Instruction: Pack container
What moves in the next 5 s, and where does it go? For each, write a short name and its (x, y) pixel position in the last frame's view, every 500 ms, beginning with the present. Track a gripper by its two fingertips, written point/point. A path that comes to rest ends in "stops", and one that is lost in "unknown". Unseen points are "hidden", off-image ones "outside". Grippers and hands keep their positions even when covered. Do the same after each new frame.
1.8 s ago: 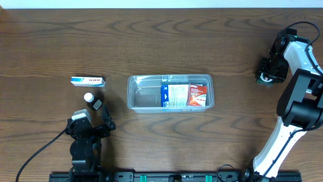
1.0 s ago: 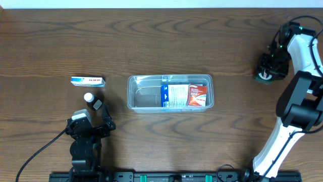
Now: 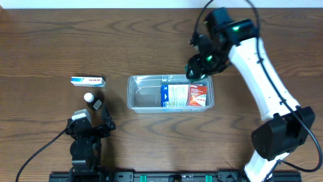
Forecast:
green box with white round logo: (194, 74) (199, 88) (202, 93) (204, 96) (205, 97) stops
clear plastic container: (171, 94) (171, 94) (171, 94) (173, 94) (175, 94) stops
robot's left gripper: (79, 113)/(104, 106) (79, 113)/(104, 106) (79, 113)/(104, 106) (79, 113)/(104, 106) (79, 113)/(104, 106) (79, 113)/(104, 106) (79, 113)/(104, 106) (79, 113)/(104, 106) (79, 112)/(104, 105) (79, 112)/(104, 105) (72, 100)/(100, 94)
robot's right gripper: (189, 77)/(202, 73) (190, 91)/(204, 89) (193, 96)/(208, 94) (193, 96)/(213, 94) (201, 94)/(204, 94) (200, 92)/(202, 92) (199, 93)/(202, 93) (193, 73)/(208, 70) (232, 54)/(260, 58) (242, 53)/(270, 60) (242, 53)/(270, 60)

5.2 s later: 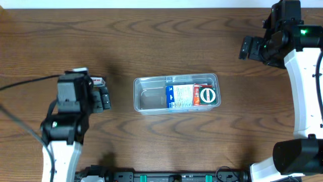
dark bottle with white cap: hidden (93, 102) (93, 102) (93, 102) (93, 102) (93, 102) (93, 101) (95, 102) (111, 89) (127, 85) (136, 85)
robot's left gripper: (75, 95)/(103, 91) (83, 94)/(108, 93) (74, 100)/(100, 96) (83, 99)/(94, 97) (84, 95)/(93, 93) (84, 98)/(95, 96) (87, 96)/(93, 95) (89, 98)/(95, 97) (100, 83)/(106, 82) (118, 82)/(124, 80) (132, 87)/(138, 85)

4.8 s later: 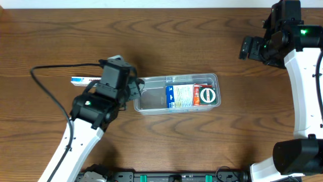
green box with white round logo: (207, 96) (205, 96) (204, 96) (203, 96) (202, 96) stops
clear plastic container: (177, 94) (175, 94) (174, 94) (173, 94) (171, 93) stops
robot's left gripper: (127, 84)/(133, 82) (134, 90)/(140, 89) (136, 90)/(141, 88) (133, 87)/(141, 83) (134, 82)/(147, 76) (108, 70)/(126, 63) (75, 76)/(89, 64) (78, 85)/(90, 72) (84, 84)/(91, 77) (87, 85)/(90, 82) (82, 74)/(86, 72)

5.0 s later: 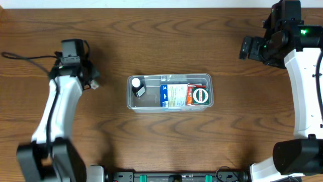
white Panadol box: (85, 76) (122, 73) hidden hidden hidden hidden (164, 92) (166, 93) (169, 95) (173, 98) (172, 97)
robot's left gripper: (82, 74)/(86, 72) (122, 76)/(127, 76) (157, 92)/(161, 95) (167, 87)/(168, 90) (171, 79)/(173, 85) (171, 83)/(172, 88) (173, 76)/(174, 82) (173, 82)/(174, 87) (181, 87)/(181, 93) (180, 78)/(181, 82) (173, 82)/(174, 83)

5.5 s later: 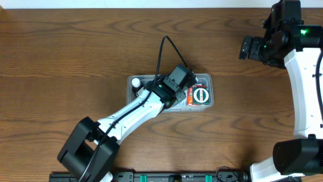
robot's left gripper: (174, 87)/(174, 87) (182, 92)/(182, 92) (178, 88)/(178, 89) (160, 69)/(177, 86) (137, 91)/(160, 110) (122, 101)/(150, 112) (99, 85)/(127, 88) (91, 93)/(119, 96) (89, 101)/(115, 102) stops

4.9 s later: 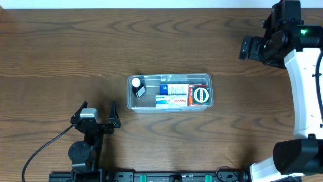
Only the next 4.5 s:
robot's right gripper: (242, 53)/(270, 60) (242, 53)/(270, 60) (243, 62)/(273, 68) (248, 86)/(278, 91) (236, 97)/(267, 92) (234, 99)/(262, 97) (233, 102)/(261, 100) stops

